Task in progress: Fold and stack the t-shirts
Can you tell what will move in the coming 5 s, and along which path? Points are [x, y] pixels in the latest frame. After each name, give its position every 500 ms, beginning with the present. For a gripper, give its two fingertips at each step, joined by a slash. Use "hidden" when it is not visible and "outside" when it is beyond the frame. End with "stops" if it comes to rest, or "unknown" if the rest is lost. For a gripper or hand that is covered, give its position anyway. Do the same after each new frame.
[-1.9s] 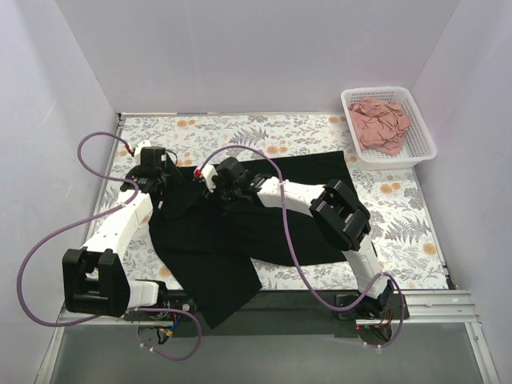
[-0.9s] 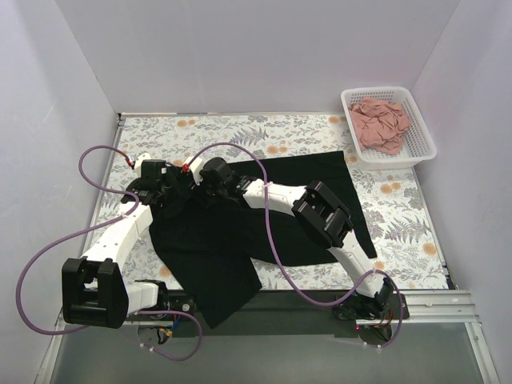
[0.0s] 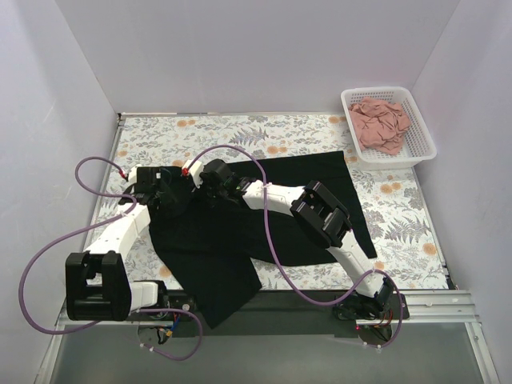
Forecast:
robot's left gripper: [167, 211]/[171, 198] [168, 217]/[170, 206] [172, 214]/[174, 206] [173, 204]/[173, 204] [168, 201]/[168, 201] [169, 206]/[169, 206] [169, 208]/[169, 208] [172, 217]/[172, 217] stops
robot's right gripper: [198, 197]/[198, 197] [198, 197]/[198, 197] [198, 197]/[198, 197] [199, 198]/[199, 198] [203, 191]/[203, 191] [212, 196]/[212, 196] [213, 200]/[215, 190] [225, 206]/[233, 197] [205, 224]/[211, 211] [208, 222]/[213, 212] [210, 216]/[212, 211]

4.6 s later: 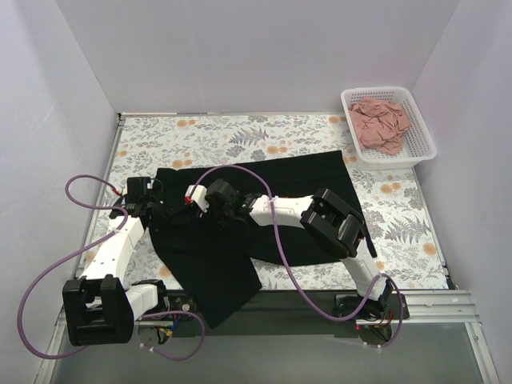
robot's left gripper: [172, 216]/[172, 216] [172, 217]/[172, 217] [171, 212]/[171, 212] [172, 214]/[172, 214] [176, 220]/[176, 220] [177, 222]/[177, 222] [184, 234]/[184, 233] [167, 216]/[167, 199] [157, 188]/[158, 175] [158, 184]/[158, 180] [150, 181]/[150, 181]
robot's right gripper: [208, 222]/[213, 211] [210, 215]/[212, 211] [214, 210]/[214, 210] [219, 210]/[219, 210] [224, 214]/[224, 214] [226, 214]/[226, 214] [231, 219]/[232, 218] [260, 189]/[267, 177] [311, 156]/[321, 153] [319, 158]/[328, 158] [324, 155]/[333, 156]

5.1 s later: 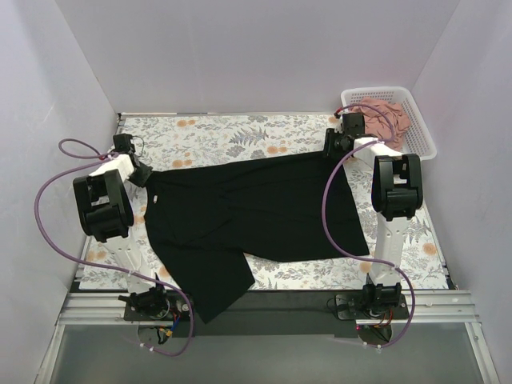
black t-shirt: [245, 221] [245, 221] [245, 221] [245, 221] [236, 219] stops
robot's left gripper: [150, 181]/[150, 178] [147, 178]/[147, 161] [167, 195]/[171, 177] [170, 204]/[173, 191] [151, 209]/[153, 196] [152, 198]/[156, 178] [170, 208]/[176, 188] stops
robot's right gripper: [324, 154]/[333, 155] [324, 145]/[336, 145] [335, 170]/[344, 172] [332, 176]/[340, 179] [330, 176]/[339, 178] [326, 163]/[332, 166] [325, 167]/[331, 169] [326, 165]/[332, 168] [328, 166]/[329, 166] [328, 163]/[330, 164] [327, 160]/[328, 160]

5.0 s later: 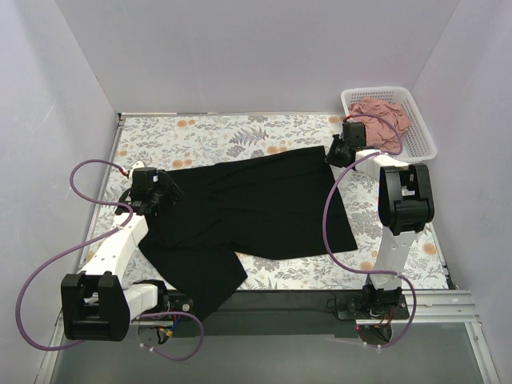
robot's left gripper: [172, 208]/[178, 188] [172, 208]/[178, 189] [173, 210]/[179, 192] [174, 213]/[180, 194] [177, 215]/[183, 197] [177, 216]/[184, 198] [177, 216]/[184, 198] [177, 216]/[184, 198] [177, 216]/[184, 198] [175, 217]/[182, 199] [152, 209]/[153, 196]
robot's right gripper: [326, 159]/[328, 160] [330, 163]/[330, 163] [334, 159]/[334, 159] [336, 163]/[338, 163] [270, 178]/[274, 172] [239, 183]/[241, 177] [232, 184]/[234, 178] [232, 185]/[233, 183] [234, 185]/[234, 185] [235, 185]/[235, 185] [237, 194]/[242, 181]

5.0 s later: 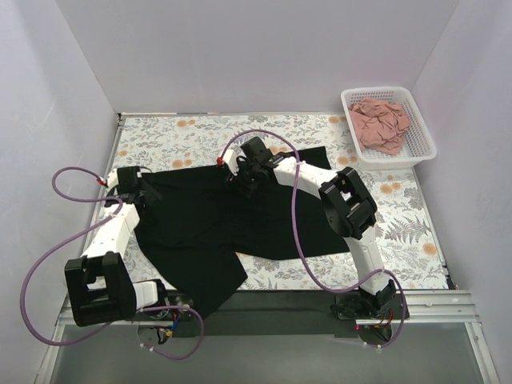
black t-shirt: [234, 219] [234, 219] [234, 219] [234, 219] [234, 220] [234, 221] [233, 221] [233, 221] [231, 212] [230, 207] [230, 206]
robot's left gripper: [154, 210]/[155, 197] [145, 193]/[145, 187] [148, 198]/[148, 192] [150, 196]/[150, 196] [146, 196]/[146, 196] [144, 201]/[144, 201] [135, 197]/[134, 188] [143, 184]/[142, 181] [145, 167]/[145, 163] [152, 159]/[151, 144] [142, 186]/[141, 166]
robot's right gripper: [236, 194]/[241, 182] [254, 183]/[262, 170] [255, 183]/[263, 171] [254, 183]/[262, 170] [254, 182]/[263, 170] [260, 178]/[269, 167] [287, 159]/[298, 154] [299, 152]/[308, 151] [309, 144]/[319, 145] [311, 136]/[323, 138] [307, 150]/[324, 149]

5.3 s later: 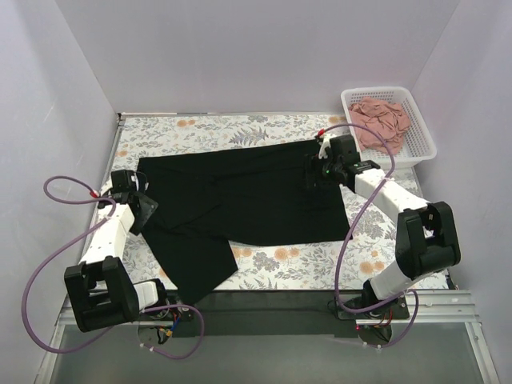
black t-shirt: [230, 206] [230, 206] [230, 206] [230, 206] [232, 195] [233, 189] stops
robot's left gripper: [150, 225]/[150, 210] [154, 239]/[154, 232] [147, 222]/[147, 214] [176, 193]/[178, 185] [189, 180]/[191, 172] [192, 168]/[195, 156] [165, 183]/[168, 166] [156, 227]/[159, 210] [154, 225]/[155, 212] [152, 222]/[153, 213] [153, 218]/[153, 218]
robot's right gripper: [300, 183]/[317, 181] [294, 197]/[311, 194] [295, 200]/[312, 196] [300, 197]/[317, 194] [305, 183]/[322, 182] [309, 172]/[326, 172] [318, 174]/[336, 175] [322, 202]/[340, 203] stops

